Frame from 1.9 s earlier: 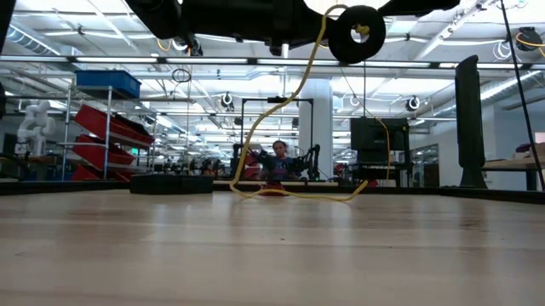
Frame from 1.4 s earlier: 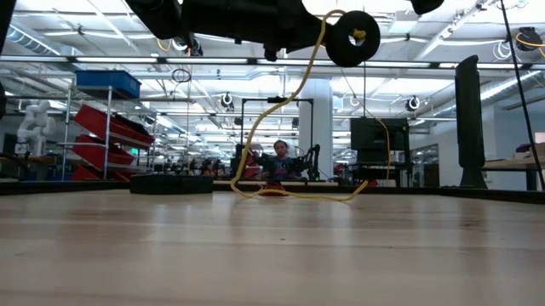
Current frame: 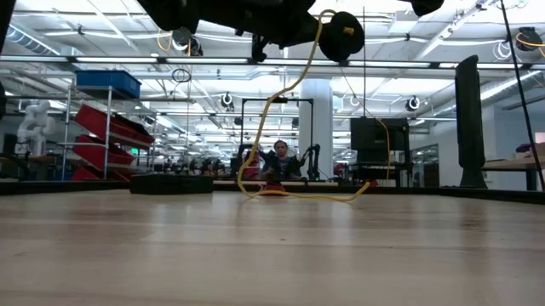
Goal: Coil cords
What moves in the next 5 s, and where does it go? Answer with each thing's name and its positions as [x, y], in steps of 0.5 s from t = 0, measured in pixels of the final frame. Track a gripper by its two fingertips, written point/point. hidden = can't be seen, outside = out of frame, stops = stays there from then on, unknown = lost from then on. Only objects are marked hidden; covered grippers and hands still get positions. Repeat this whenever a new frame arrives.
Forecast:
black spool: [341, 37] [341, 39] [341, 39] [341, 38] [345, 35] [347, 34] [347, 42] [346, 40] [344, 25] hidden hidden
yellow cord: [269, 133] [269, 133] [269, 133] [269, 133] [270, 132] [270, 131] [270, 133] [271, 133] [277, 126] [283, 122] [283, 122]
robot's left gripper: [326, 33]/[326, 33] [326, 35]/[326, 35] [326, 34]/[326, 34] [327, 34]/[327, 34] [331, 31]/[331, 31] [333, 27]/[333, 27] [333, 42]/[333, 42] [329, 35]/[329, 35] [323, 2]/[323, 2] outside outside
robot's right gripper: outside outside outside outside outside outside outside outside [332, 14]/[326, 22] [321, 8]/[318, 19] [297, 23]/[297, 34]

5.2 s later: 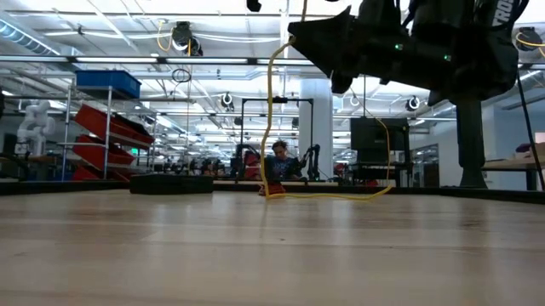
black spool: hidden hidden hidden [295, 60] [299, 58] [302, 56] [303, 55] [305, 53] [301, 63] [295, 75] [299, 63]
yellow cord: [283, 122] [297, 132] [311, 142] [321, 151] [314, 155] [308, 158] [308, 158] [308, 159] [320, 156] [336, 151] [348, 143]
robot's left gripper: outside outside [289, 35]/[289, 35] [286, 48]/[286, 48] [283, 49]/[283, 49] [292, 45]/[292, 45] [295, 41]/[295, 41] [296, 39]/[296, 39] [294, 50]/[294, 50] [288, 62]/[288, 62] [292, 49]/[292, 49]
robot's right gripper: [291, 29]/[291, 38] [309, 64]/[309, 64] [319, 39]/[319, 39] [308, 39]/[308, 39] [307, 39]/[308, 42] [310, 55]/[311, 57] [311, 133]/[317, 132] [299, 148]/[305, 148] [305, 140]/[305, 140] [336, 106]/[336, 106] [361, 119]/[361, 119]

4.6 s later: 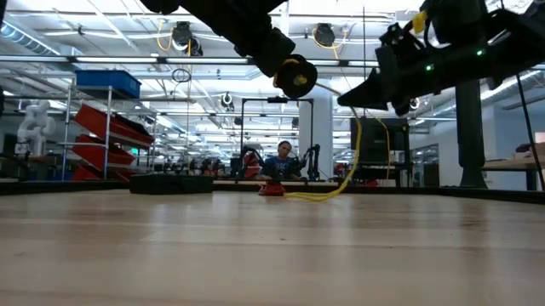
black spool: [295, 76] [300, 59] [292, 75] [303, 83] [313, 75] [323, 62] [329, 49] [310, 63] [300, 89] [299, 86] [302, 69]
yellow cord: [338, 150] [350, 141] [362, 123] [355, 126] [350, 131] [347, 136] [349, 142] [353, 143] [349, 141] [348, 132] [349, 121]
robot's left gripper: [289, 62]/[289, 62] [292, 45]/[292, 45] [285, 62]/[285, 62] [297, 76]/[297, 76] [302, 67]/[302, 67] [313, 56]/[313, 56] [317, 41]/[317, 41] [299, 54]/[299, 54] [289, 81]/[289, 81] [288, 82]/[288, 82] [287, 71]/[287, 71]
robot's right gripper: [340, 102]/[340, 102] [364, 113]/[364, 113] [374, 67]/[374, 67] [357, 48]/[357, 48] [314, 59]/[314, 59] [308, 71]/[308, 71] [311, 90]/[311, 90] [330, 113]/[330, 113] [329, 90]/[329, 90] [314, 64]/[315, 64] [303, 56]/[304, 56]

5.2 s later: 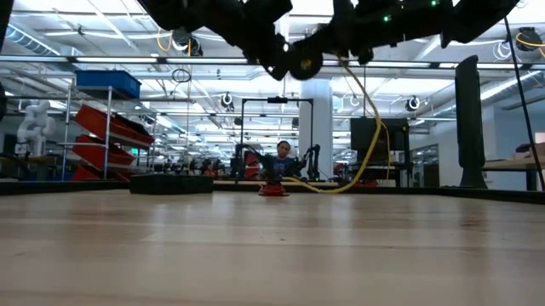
black spool: [304, 59] [311, 40] [318, 21] [321, 9] [321, 3] [323, 5] [312, 0] [298, 4] [283, 48] [286, 86] [294, 85]
yellow cord: [349, 116] [350, 108] [350, 100] [349, 95] [347, 96] [343, 103] [336, 98] [335, 94] [359, 98] [359, 89] [342, 83]
robot's left gripper: [289, 61]/[289, 61] [297, 39]/[297, 39] [307, 33]/[307, 33] [313, 21]/[313, 21] [315, 15]/[315, 15] [316, 13]/[316, 13] [302, 16]/[302, 16] [286, 24]/[286, 24] [266, 70]/[266, 70] [272, 96]/[272, 96] [281, 95]/[281, 95]
robot's right gripper: [302, 41]/[302, 42] [304, 15]/[305, 16] [305, 15]/[305, 16] [305, 14]/[306, 13] [304, 22]/[305, 22] [306, 54]/[307, 53] [311, 75]/[312, 74] [322, 75]/[322, 75] [335, 61]/[334, 62] [327, 48]/[327, 49] [311, 43]/[311, 44]

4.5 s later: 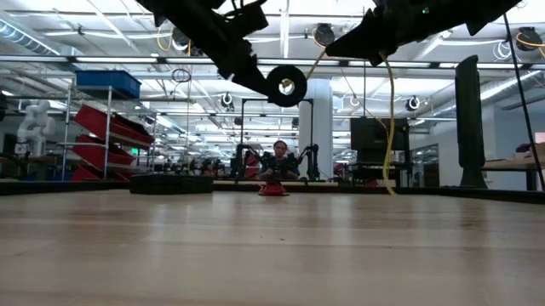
black spool: [286, 86] [294, 85] [296, 83] [295, 79] [293, 76] [293, 75] [292, 74] [295, 78] [302, 84] [308, 81] [315, 72]
yellow cord: [359, 89] [342, 83] [338, 84] [341, 90] [344, 97] [348, 87] [352, 74] [349, 69] [342, 81] [345, 96] [352, 97]
robot's left gripper: [272, 96]/[272, 96] [281, 95]/[281, 95] [287, 89]/[287, 89] [288, 89]/[288, 89] [282, 88]/[282, 88] [282, 84]/[282, 84] [281, 85]/[281, 85] [283, 91]/[283, 91] [293, 96]/[293, 96] [307, 93]/[307, 93] [313, 92]/[313, 92]
robot's right gripper: [327, 48]/[327, 49] [311, 43]/[311, 44] [296, 55]/[297, 55] [301, 63]/[302, 63] [313, 78]/[314, 77] [332, 56]/[333, 56] [335, 45]/[336, 44] [325, 28]/[325, 28] [304, 59]/[304, 59] [314, 79]/[314, 79] [312, 87]/[312, 87]

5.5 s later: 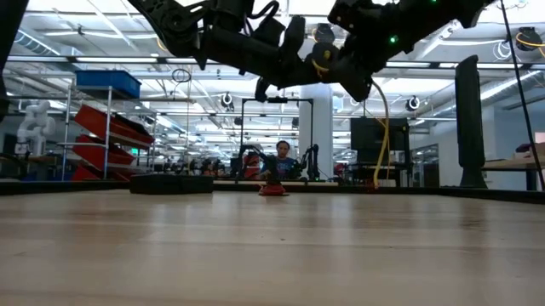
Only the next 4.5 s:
black spool: [323, 62] [329, 48] [318, 91] [305, 114] [294, 115] [290, 105] [292, 108] [293, 101] [297, 87] [303, 73]
yellow cord: [359, 98] [372, 114] [375, 121] [363, 119] [345, 94] [333, 90] [318, 86] [311, 78] [300, 77] [291, 76]
robot's left gripper: [319, 78]/[319, 78] [326, 68]/[326, 68] [306, 111]/[306, 111] [289, 135]/[289, 135] [281, 122]/[281, 122] [278, 112]/[278, 112] [278, 116]/[278, 116] [280, 110]/[280, 110] [291, 101]/[291, 101] [299, 85]/[299, 85]
robot's right gripper: [324, 81]/[324, 81] [342, 106]/[342, 106] [355, 108]/[355, 108] [339, 100]/[339, 100] [321, 83]/[321, 83] [297, 78]/[297, 78] [283, 74]/[284, 74] [275, 58]/[276, 58] [257, 71]/[257, 71] [252, 89]/[252, 89]

